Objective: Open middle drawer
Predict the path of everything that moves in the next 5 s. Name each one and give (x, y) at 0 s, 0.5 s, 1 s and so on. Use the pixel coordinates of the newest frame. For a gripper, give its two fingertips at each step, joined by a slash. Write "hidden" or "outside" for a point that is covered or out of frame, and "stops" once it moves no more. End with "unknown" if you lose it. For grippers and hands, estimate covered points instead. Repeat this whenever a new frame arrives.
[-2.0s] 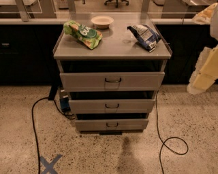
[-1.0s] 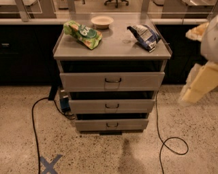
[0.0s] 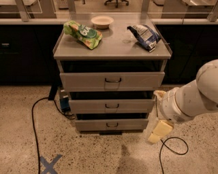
robot gripper: (154, 92)/(150, 142) (152, 93)/(147, 142) (143, 95)/(137, 143) (136, 100)/(127, 143) (132, 103)/(123, 141) (130, 105)/(122, 140) (129, 106)/(121, 140) (123, 103)/(113, 134) (124, 99)/(114, 127) (126, 96)/(116, 122) (126, 96)/(116, 122)

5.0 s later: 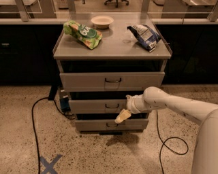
gray drawer with black handle: (112, 106) (112, 106) (112, 106) (112, 106) (112, 107) (112, 109) (112, 113) (112, 113) (112, 114) (112, 115) (112, 116)
robot gripper: (126, 96)/(116, 122) (124, 95)/(116, 120) (123, 94)/(116, 119) (121, 96)/(116, 120) (122, 99)/(116, 123) (122, 101)/(117, 126) (122, 105)/(117, 130) (122, 106)/(117, 131) (122, 108)/(117, 134) (122, 109)/(118, 136) (123, 110)/(119, 138)

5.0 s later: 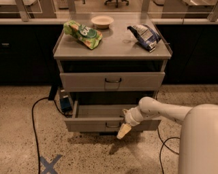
gray drawer with black handle: (112, 116) (112, 116) (112, 117) (112, 119) (112, 120) (112, 122) (112, 126) (112, 126) (112, 127) (113, 129) (113, 130)
robot gripper: (123, 110)/(119, 138) (124, 113)/(120, 142) (124, 117)/(119, 147) (123, 120)/(119, 150) (122, 121)/(119, 151) (122, 125)/(120, 155) (124, 133)/(123, 167) (124, 134)/(123, 168) (124, 137)/(124, 172) (123, 141)/(126, 173) (122, 142)/(125, 173)

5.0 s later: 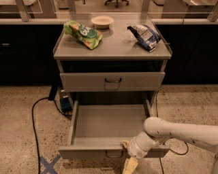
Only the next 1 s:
gray drawer with black handle: (113, 130) (113, 132) (113, 135)
robot gripper: (122, 142)/(125, 173) (123, 145)/(126, 173) (124, 152)/(128, 173)

